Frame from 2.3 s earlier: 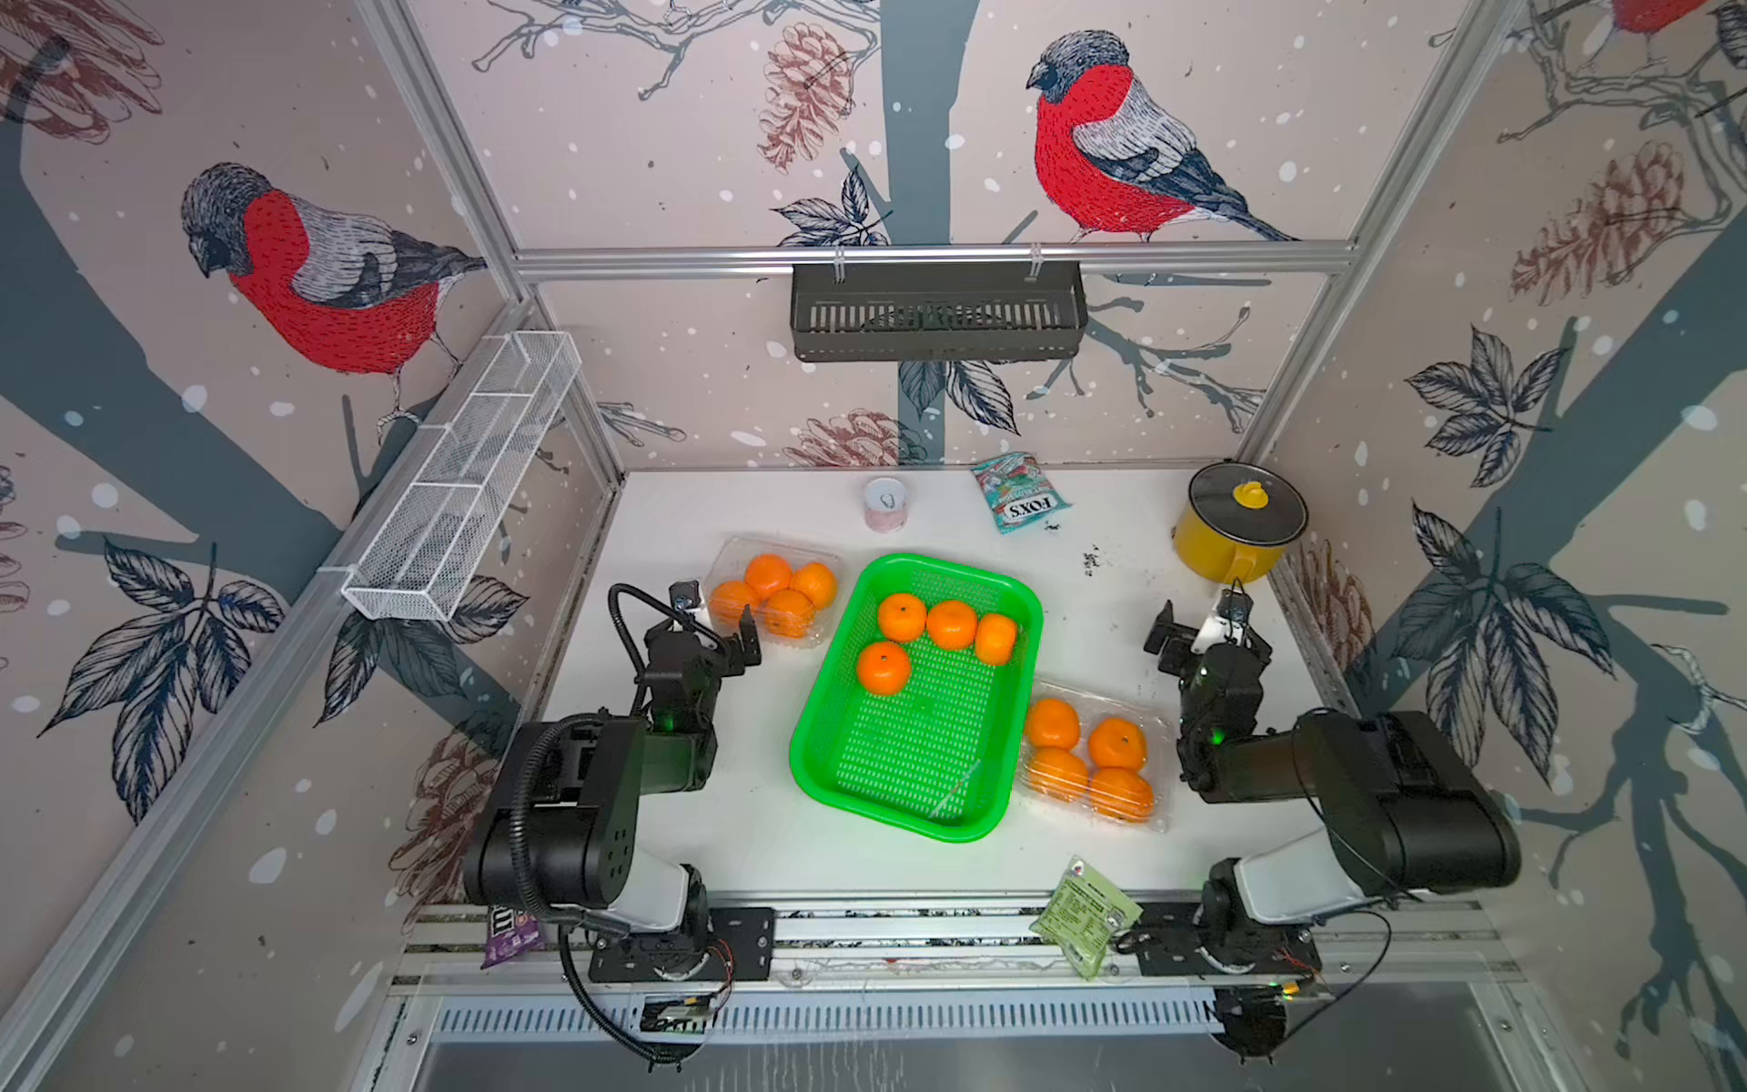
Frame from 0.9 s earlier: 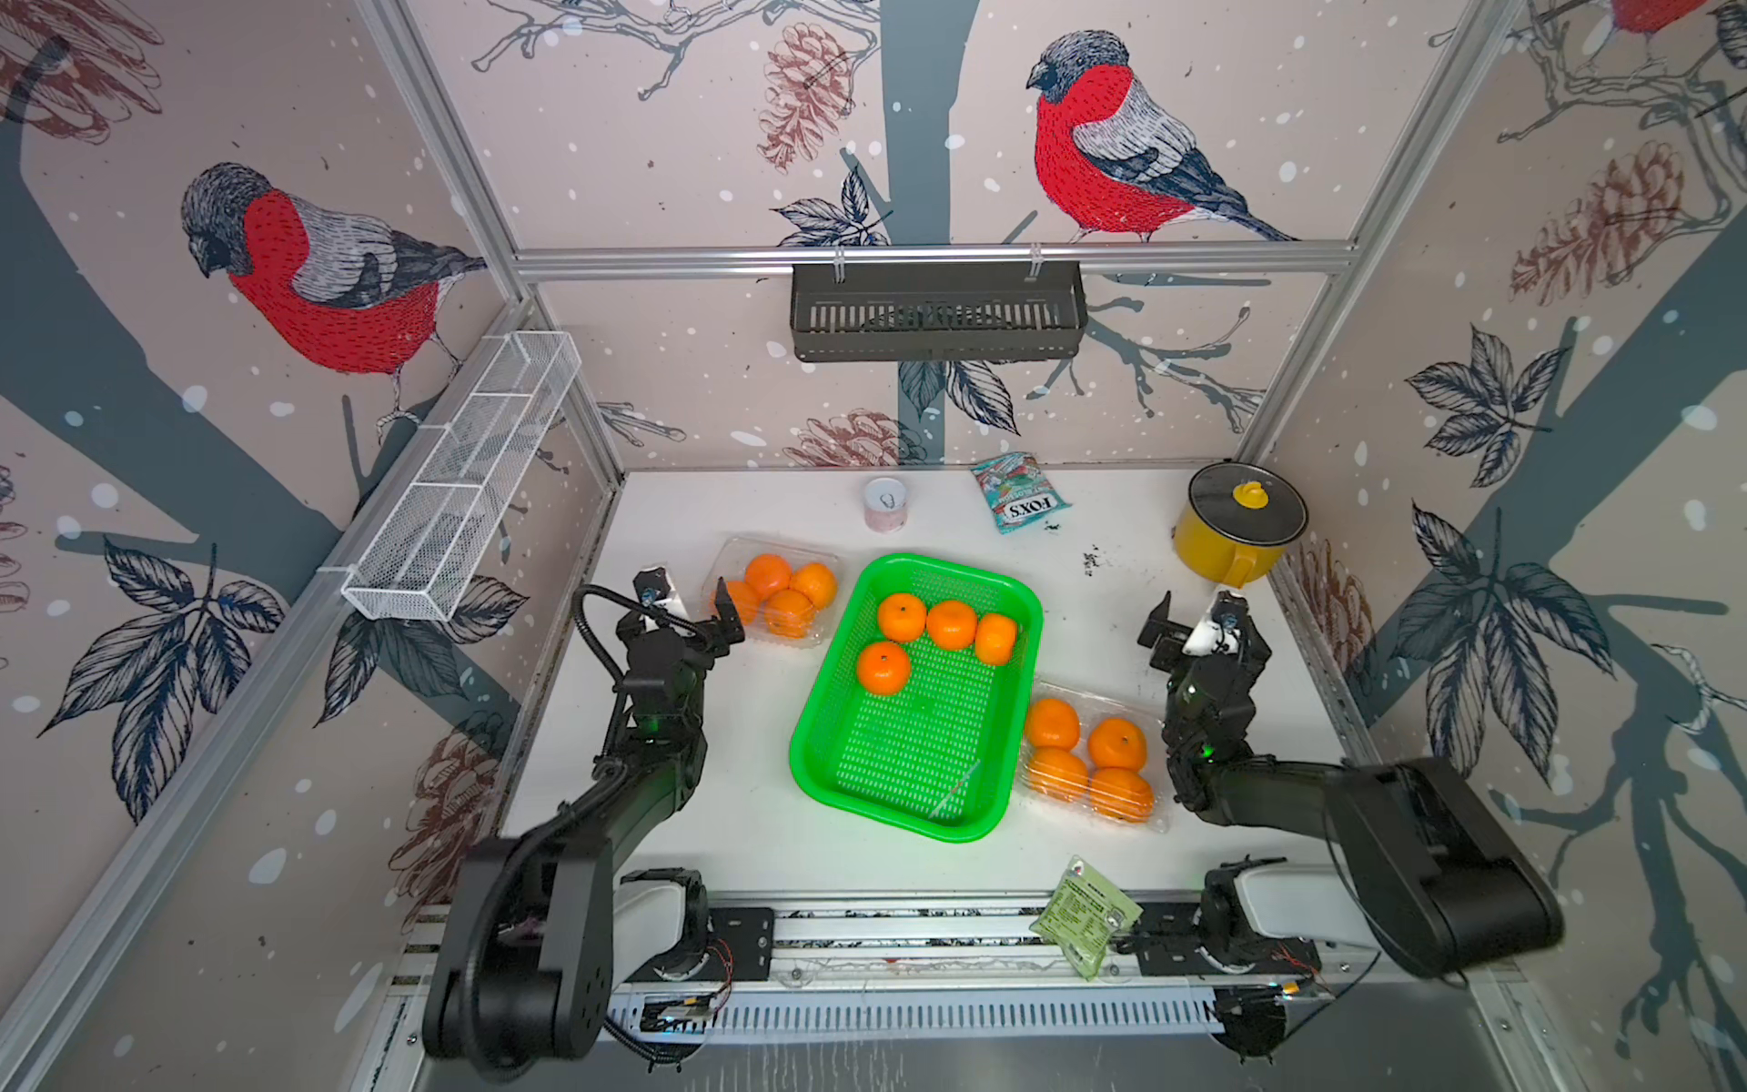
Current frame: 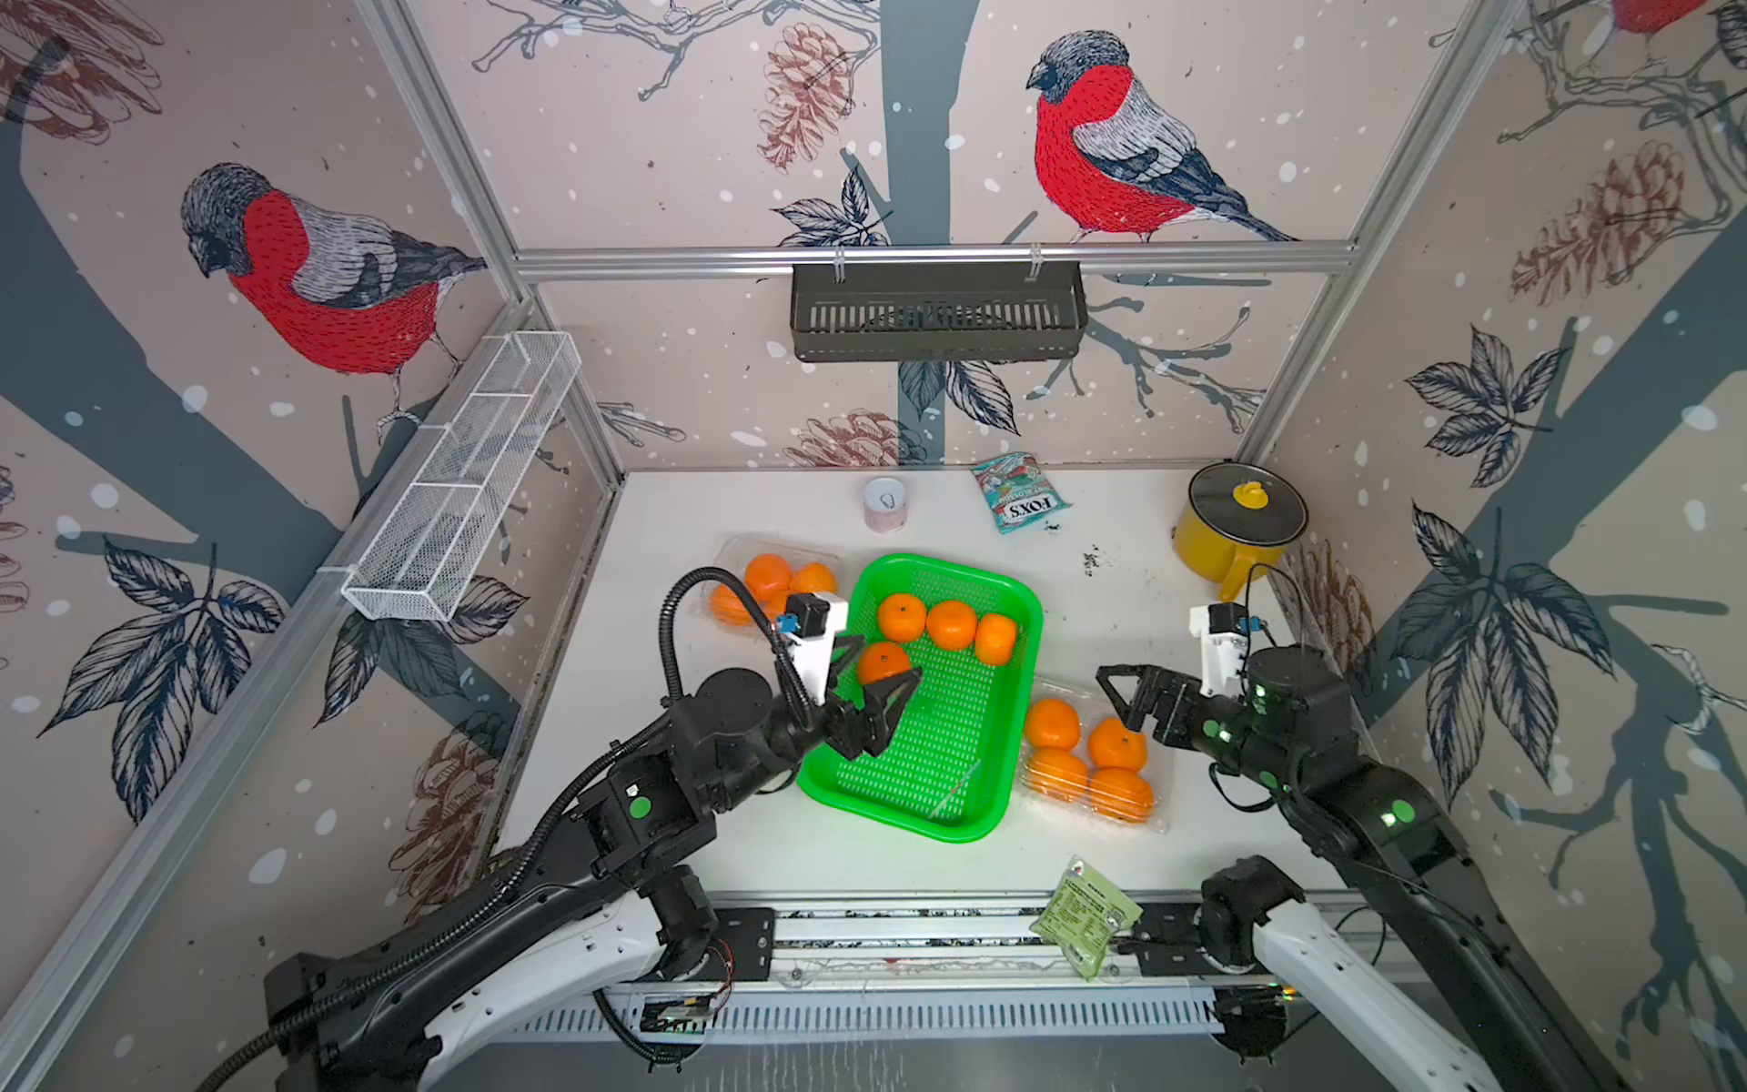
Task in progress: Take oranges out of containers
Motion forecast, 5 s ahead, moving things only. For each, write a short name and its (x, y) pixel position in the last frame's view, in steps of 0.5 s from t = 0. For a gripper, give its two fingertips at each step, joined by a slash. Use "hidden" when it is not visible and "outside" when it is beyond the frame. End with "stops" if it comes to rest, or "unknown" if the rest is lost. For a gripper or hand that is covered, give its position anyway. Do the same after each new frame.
clear clamshell of oranges: (1092, 756) (1092, 756) (1092, 755) (1093, 733) (1104, 670) (1113, 642) (1110, 642) (1115, 640) stops
orange: (901, 617) (901, 617) (901, 617) (901, 616) (901, 614) (901, 614) (902, 611) (899, 606) (882, 636) stops
orange: (882, 669) (882, 669) (882, 669) (880, 666) (879, 663) (879, 663) (881, 660) (936, 678) hidden hidden (882, 699)
robot's left gripper: (863, 636)/(916, 667) (1039, 838)/(1085, 892) (1084, 864)/(1131, 898) (1047, 801)/(1105, 820) (1111, 717)/(1172, 740) (1073, 676)/(1131, 697) (1037, 692)/(1091, 705) (1068, 737)/(1116, 744) (1008, 660)/(1062, 665) (948, 649)/(1002, 657) (957, 678)/(1008, 686)
robot's right gripper: (1102, 670)/(1153, 683) (1189, 591)/(1261, 627) (1199, 593)/(1266, 627) (1191, 601)/(1256, 632) (1200, 596)/(1264, 630) (1210, 563)/(1288, 578) (1146, 620)/(1220, 583) (1138, 681)/(1184, 625) (1142, 642)/(1205, 595) (1130, 692)/(1164, 630) (1125, 692)/(1149, 629)

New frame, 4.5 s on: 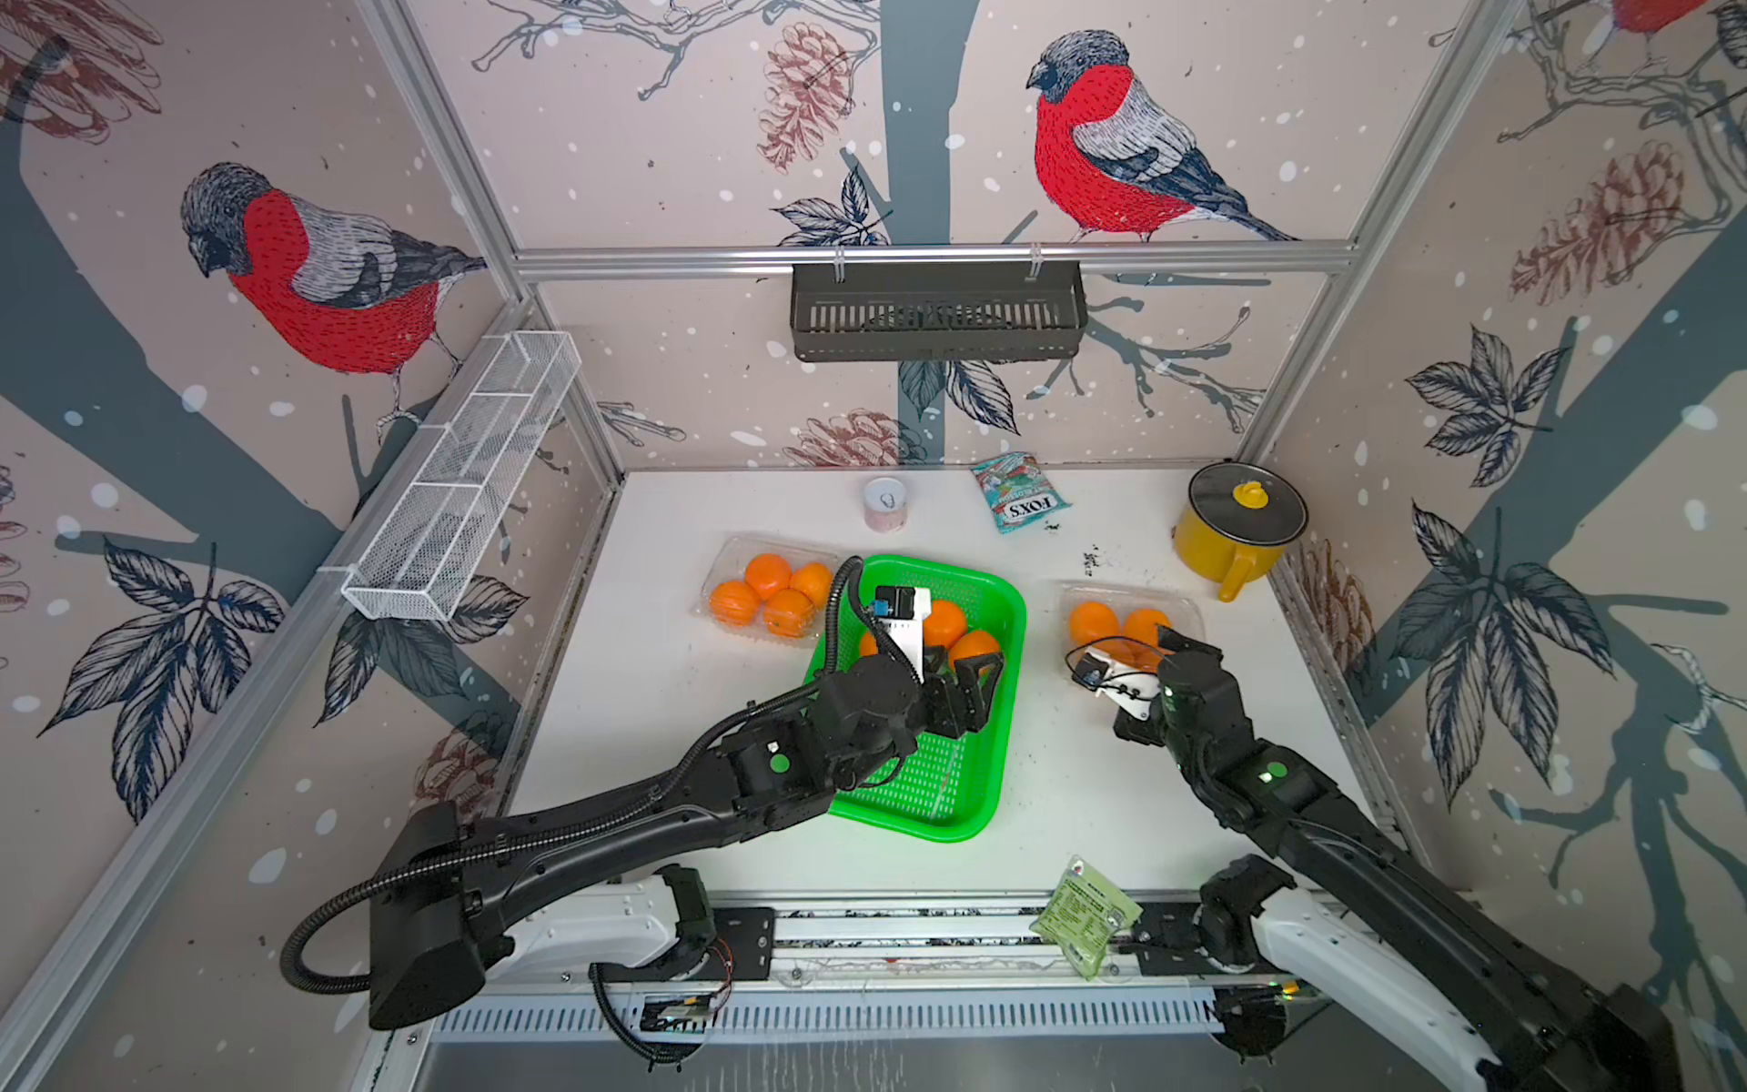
robot's left gripper: (948, 649)/(1002, 657) (957, 678)/(1008, 686) (995, 695)/(1047, 705) (1024, 718)/(1071, 725) (1030, 726)/(1077, 731) (1036, 731)/(1082, 735) stops

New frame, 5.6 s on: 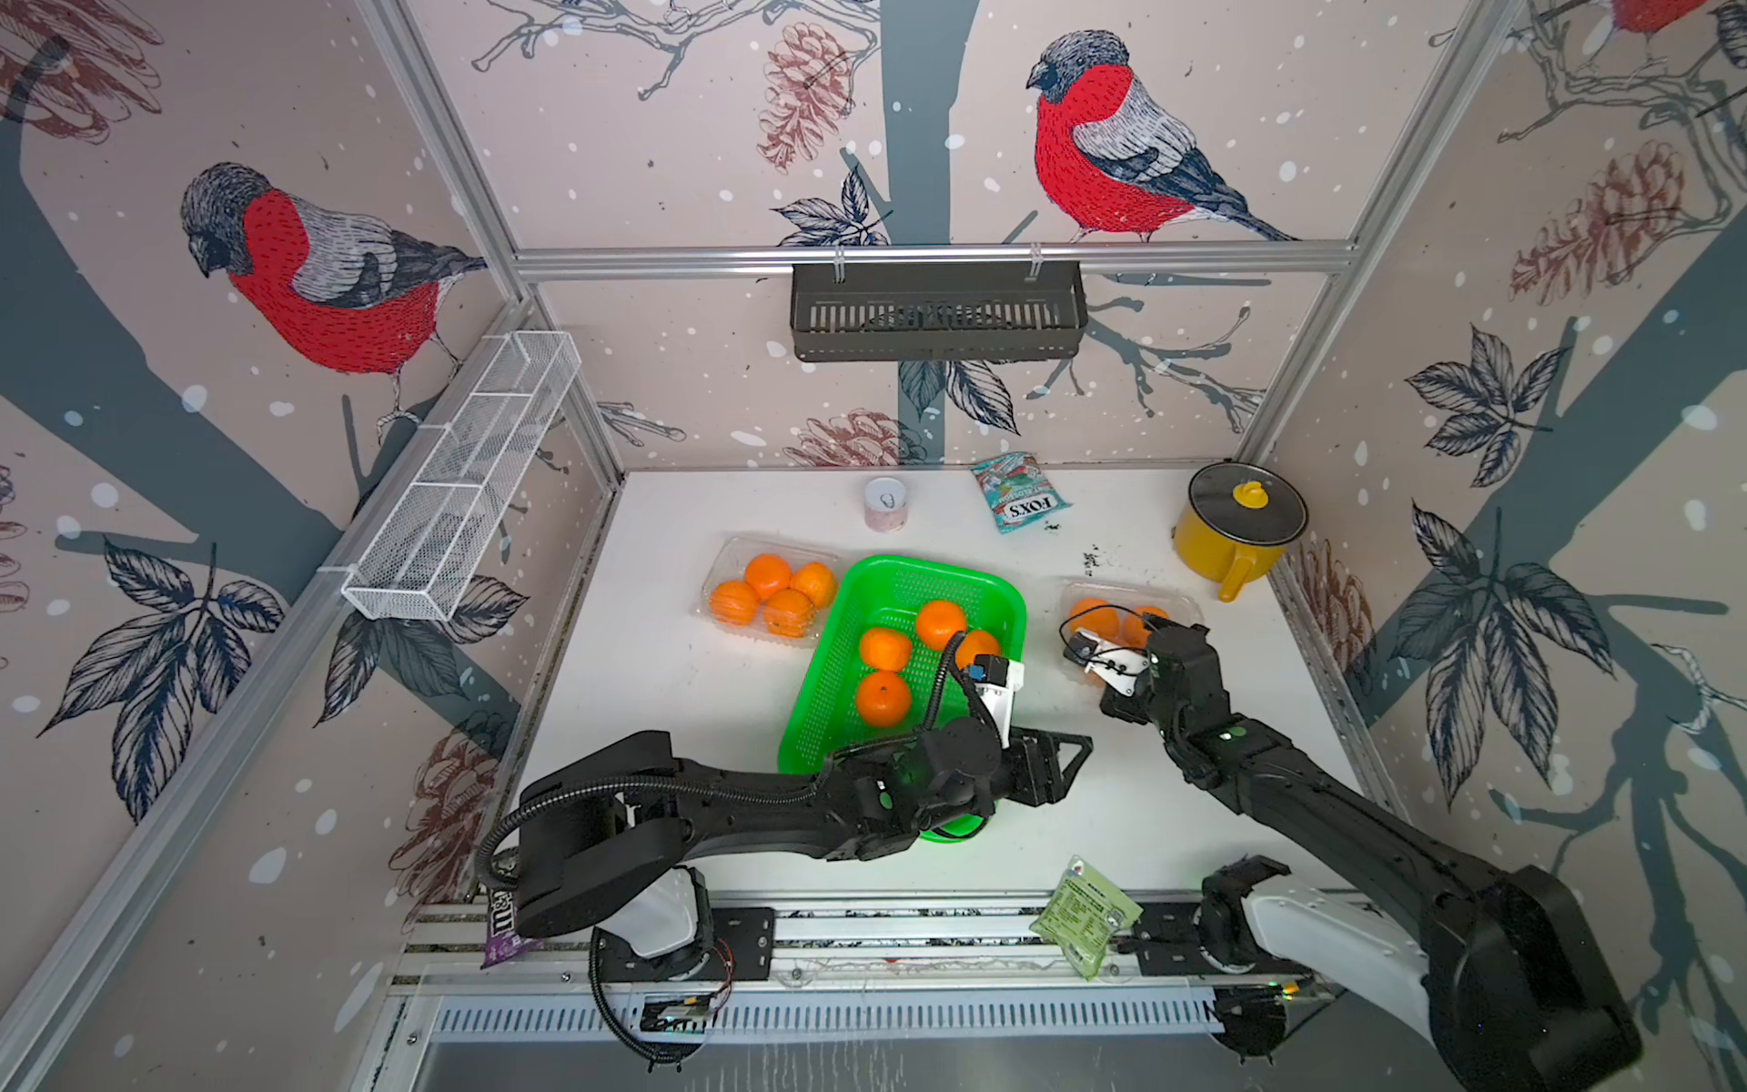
green plastic basket: (904, 696) (904, 696) (904, 696) (899, 692) (876, 671) (863, 658) stops
orange: (884, 650) (884, 650) (884, 650) (880, 646) (857, 630) (843, 620) stops
orange: (974, 655) (974, 655) (974, 655) (971, 654) (953, 646) stops
orange: (882, 699) (882, 699) (882, 699) (878, 696) (860, 679) (849, 669) stops
robot's left gripper: (1050, 737)/(1091, 744) (1053, 739)/(1091, 745) (1095, 767)/(1125, 770) (1053, 736)/(1076, 738) (1006, 707)/(1034, 706) (998, 707)/(1038, 707) (1006, 707)/(1048, 707) (1015, 704)/(1050, 704) (1025, 689)/(1054, 687) stops
robot's right gripper: (1116, 675)/(1148, 618) (1128, 657)/(1153, 620) (1117, 677)/(1148, 627) (1122, 665)/(1162, 615) (1115, 683)/(1146, 627) (1107, 671)/(1135, 617) (1104, 666)/(1130, 614) (1105, 657)/(1126, 618) (1109, 651)/(1118, 631) (1101, 662)/(1121, 621) (1094, 658)/(1112, 614)

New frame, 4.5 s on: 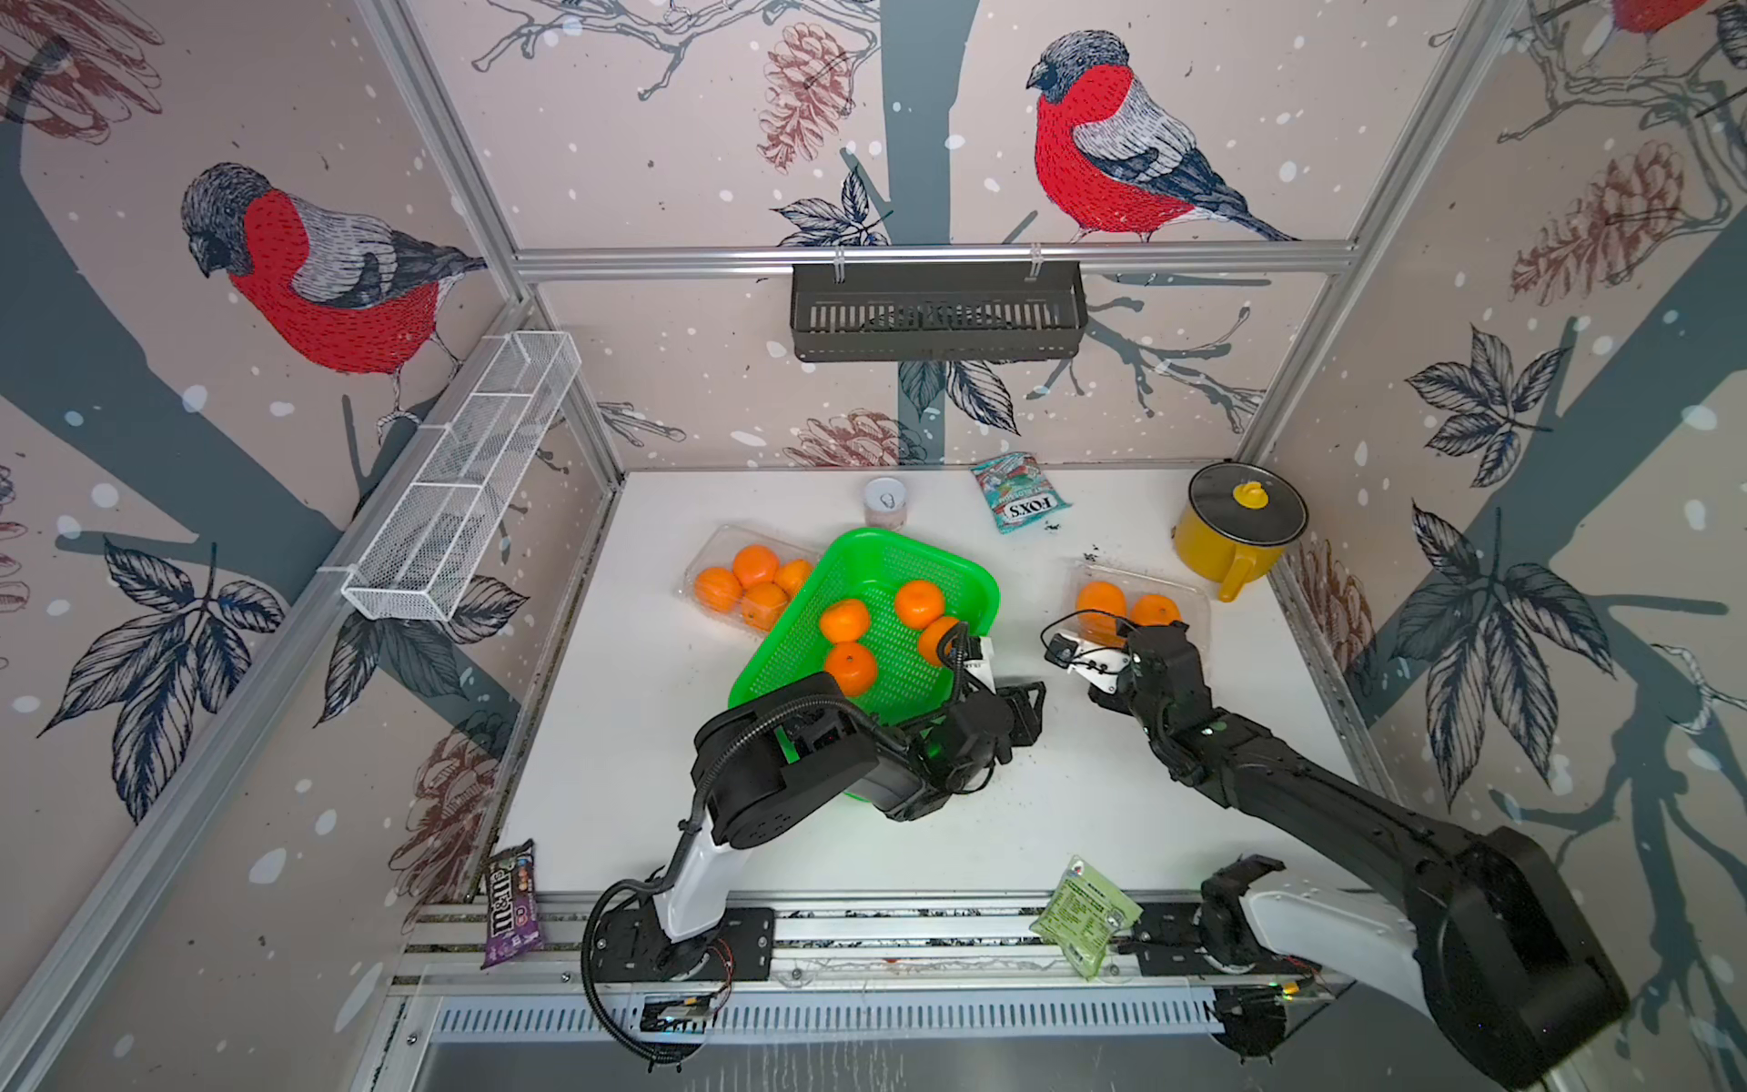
robot's left gripper: (1019, 689)/(1044, 686) (1020, 687)/(1045, 684) (1023, 691)/(1048, 688) (1025, 690)/(1050, 687) (1033, 683)/(1057, 680) (1031, 680)/(1055, 678) (1032, 682)/(1056, 680) (1026, 685)/(1051, 683) (1036, 680)/(1066, 681) (1041, 679)/(1078, 684) (1045, 685)/(1080, 690)
robot's right gripper: (1101, 662)/(1121, 621) (1094, 658)/(1112, 614) (1091, 654)/(1106, 611) (1107, 621)/(1113, 610) (1110, 630)/(1118, 614) (1099, 638)/(1114, 606) (1113, 609)/(1114, 606) (1123, 627)/(1125, 625) (1136, 467)/(1191, 459) (1102, 470)/(1159, 475) (1095, 530)/(1147, 546)

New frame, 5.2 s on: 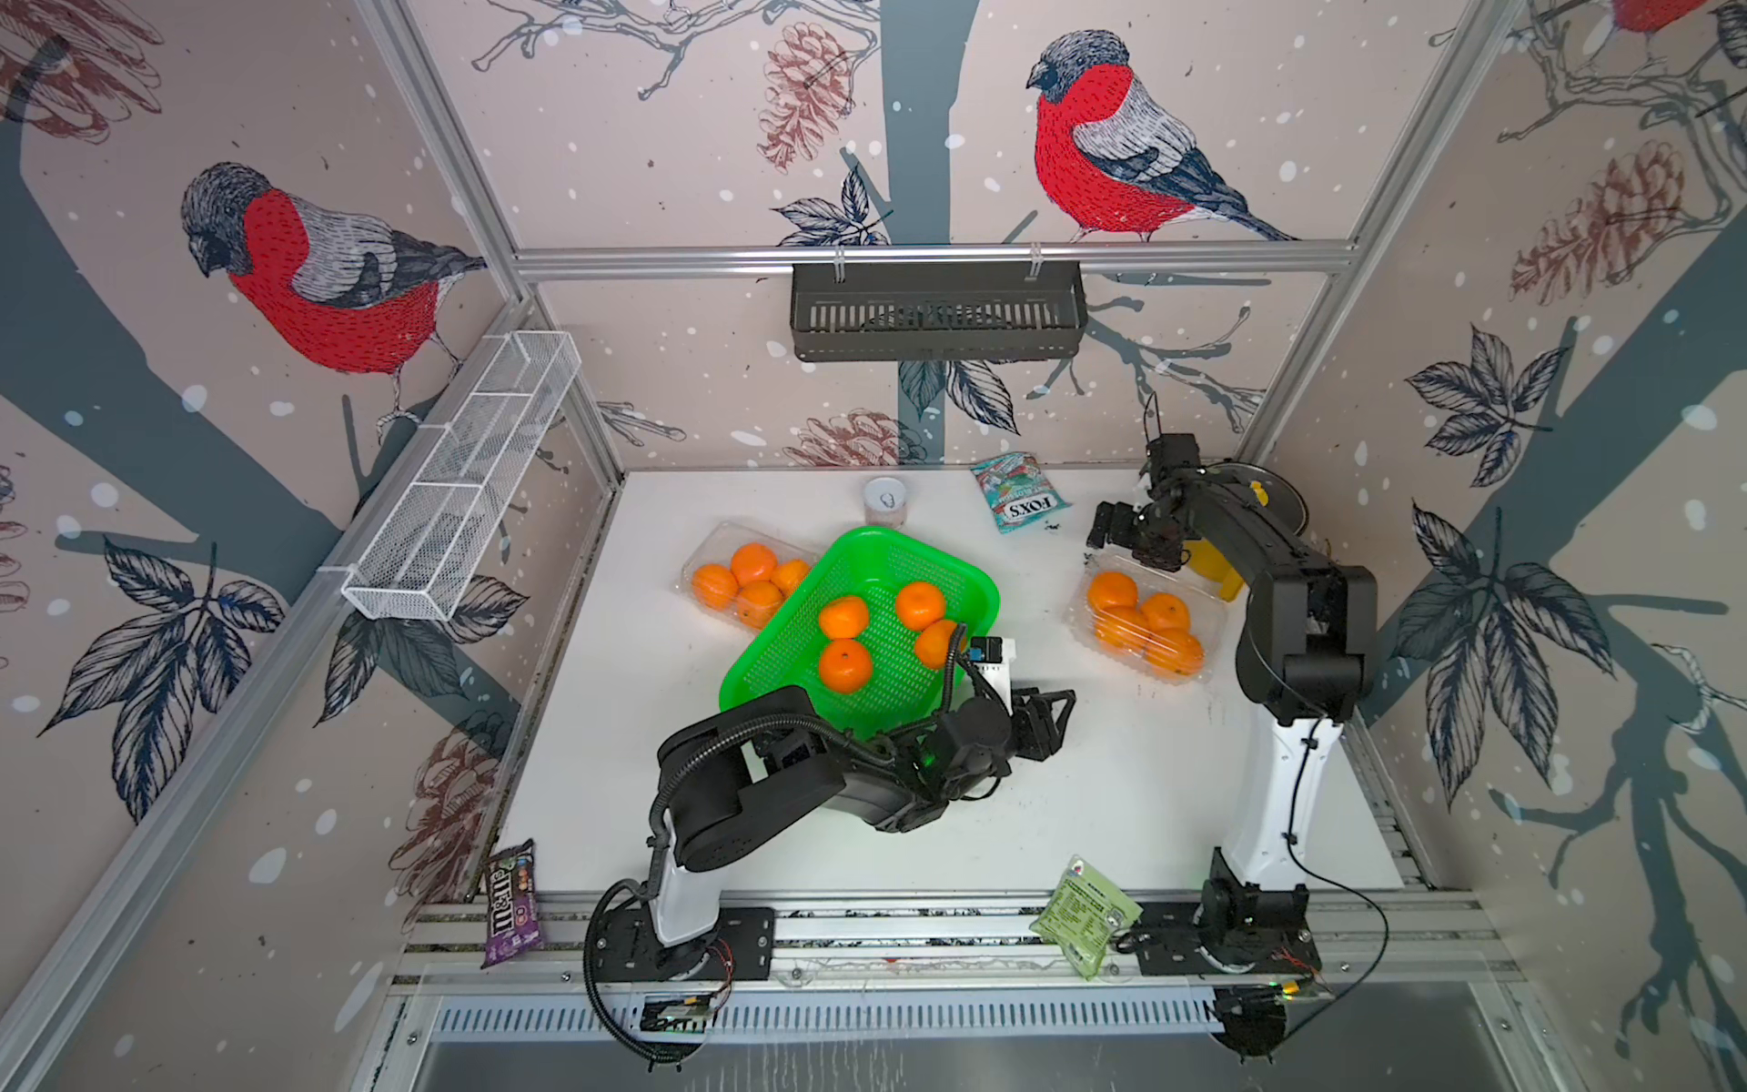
clear clamshell of oranges: (1144, 622) (1136, 669) stops
robot's left gripper: (1041, 692)/(1075, 696) (1026, 745)/(1054, 744) (1032, 735)/(1059, 734) (1057, 710)/(1082, 706) (1061, 718)/(1075, 712) (1072, 709)/(1081, 704) (1069, 698)/(1077, 693) stops
robot's right gripper: (1087, 542)/(1138, 560) (1078, 576)/(1127, 599) (1066, 588)/(1132, 561) (1125, 557)/(1197, 543) (1115, 562)/(1177, 554) (1125, 566)/(1186, 562) (1125, 582)/(1185, 578) stops

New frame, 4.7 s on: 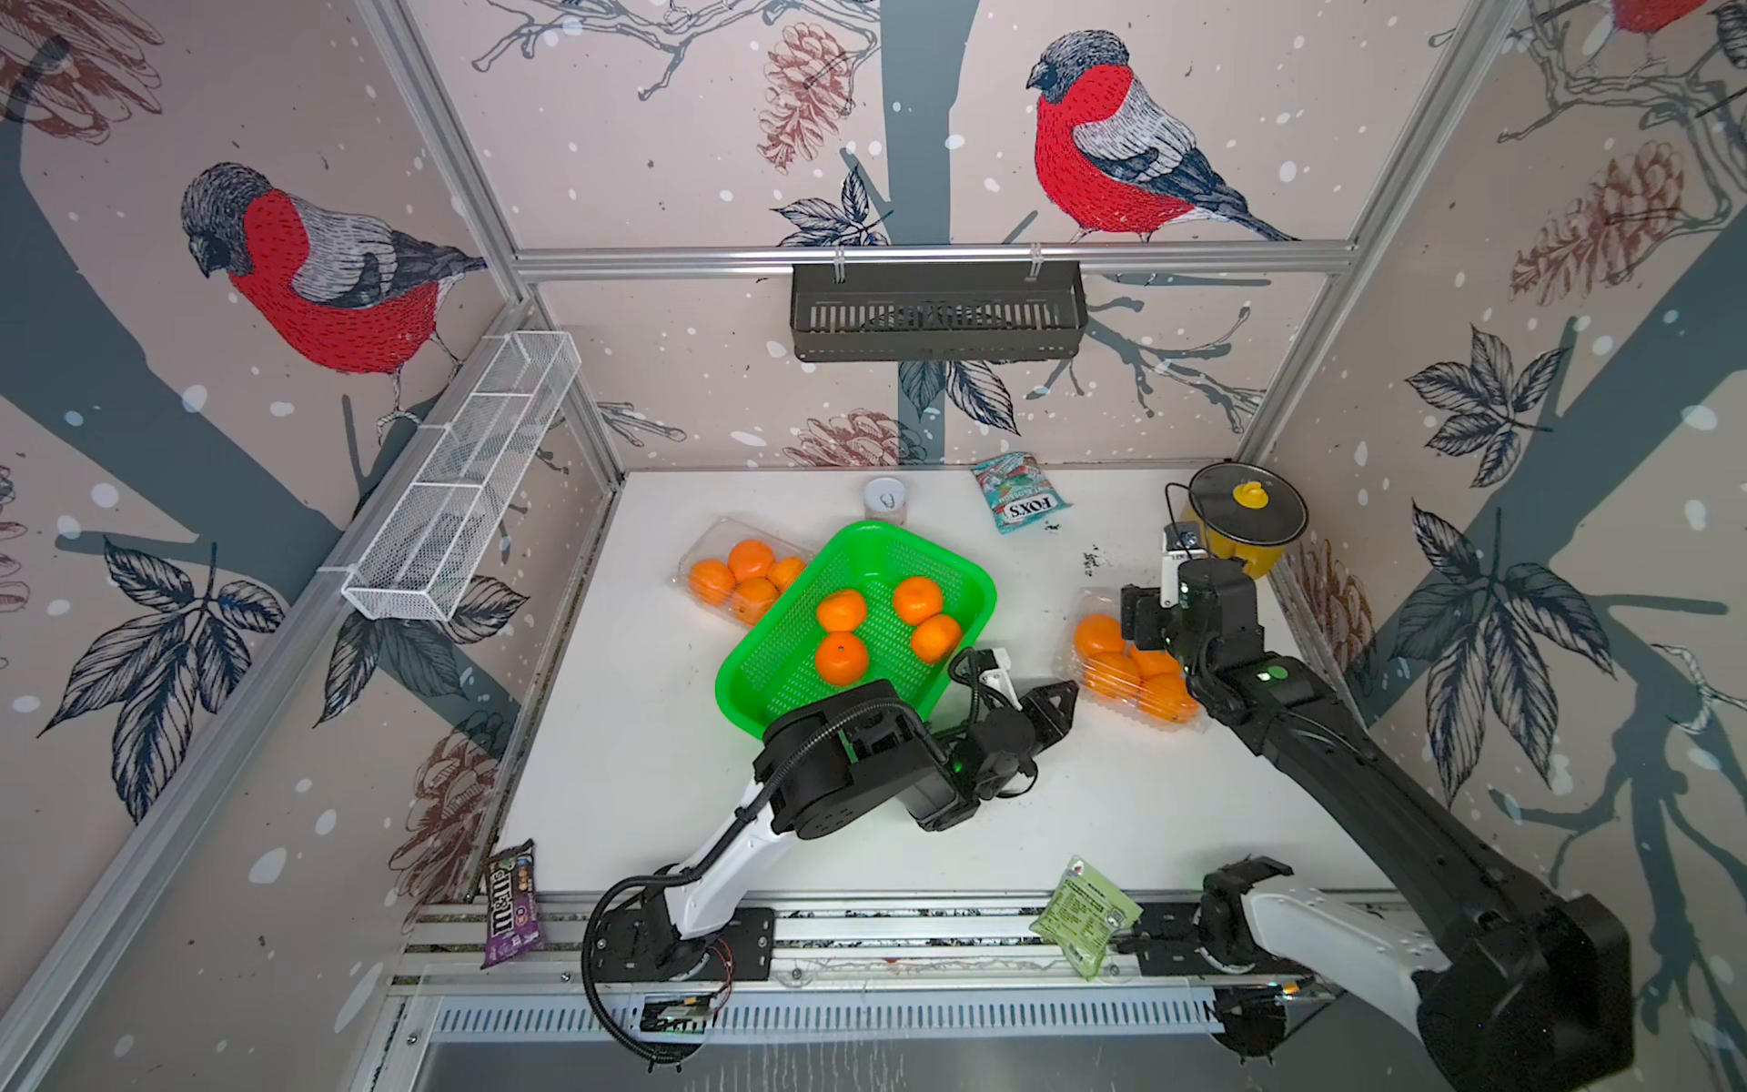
robot's right gripper: (1128, 590)/(1189, 587) (1129, 594)/(1190, 591) (1125, 556)/(1178, 566) (1111, 550)/(1159, 566) (1093, 564)/(1136, 582) (1085, 575)/(1125, 593) (1081, 579)/(1120, 596) (1070, 579)/(1112, 594) (1066, 576)/(1121, 592) (1074, 560)/(1131, 574) (1083, 567)/(1160, 543)

